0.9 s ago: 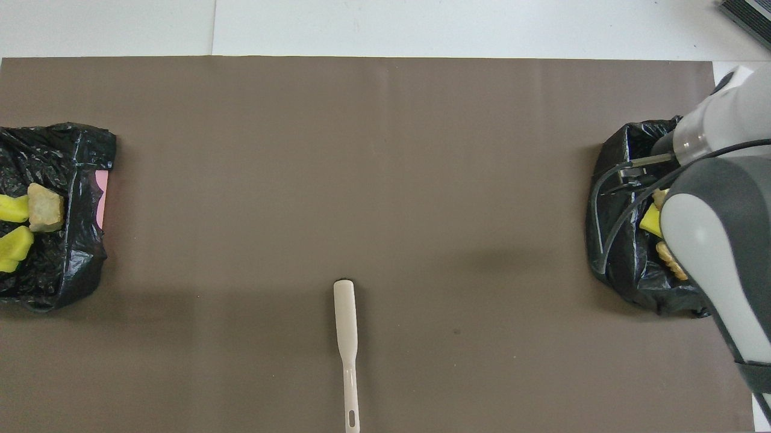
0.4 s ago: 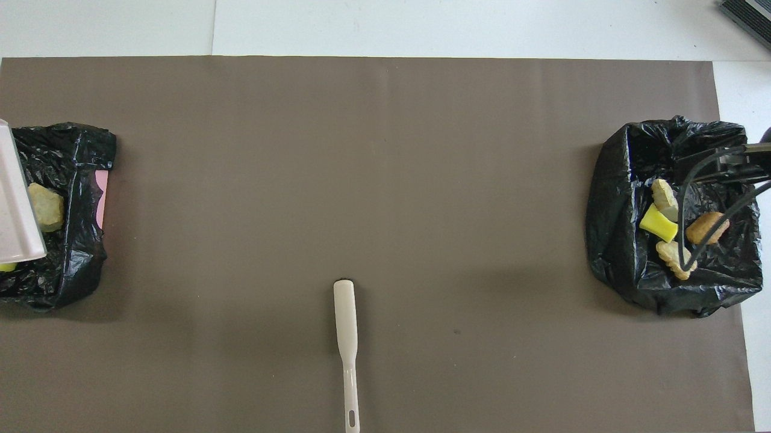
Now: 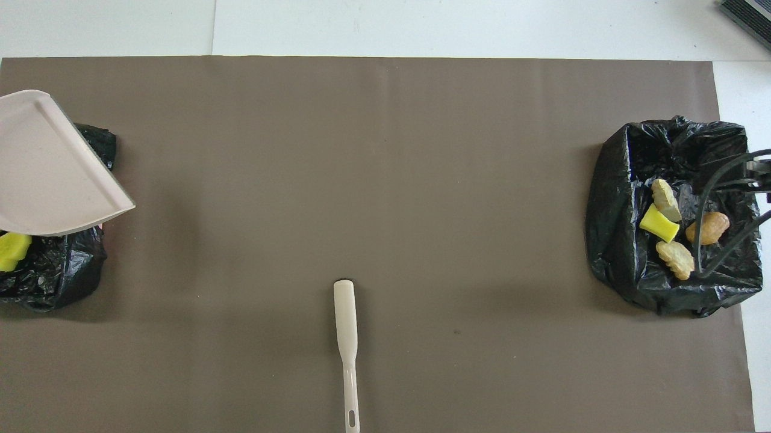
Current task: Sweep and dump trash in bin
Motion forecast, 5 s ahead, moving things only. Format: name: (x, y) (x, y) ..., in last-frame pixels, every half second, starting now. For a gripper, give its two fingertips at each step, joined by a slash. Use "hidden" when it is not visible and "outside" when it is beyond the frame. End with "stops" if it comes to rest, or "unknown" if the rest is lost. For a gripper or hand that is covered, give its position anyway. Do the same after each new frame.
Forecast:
beige dustpan: (46, 174) (166, 166) (276, 158) (343, 167) (360, 177) stops
robot's left gripper: outside (105, 233)/(86, 224) (251, 222)/(233, 216) (351, 231)/(336, 228) (361, 234)/(345, 233) (364, 236)/(346, 236) (352, 223)/(306, 228) (255, 208)/(202, 210) (166, 216)/(108, 212) (102, 220)/(30, 214) (79, 217)/(5, 214)
robot's right gripper: (769, 193)/(699, 186) (765, 196)/(695, 190) (762, 206)/(691, 201) (755, 206)/(684, 202) stops

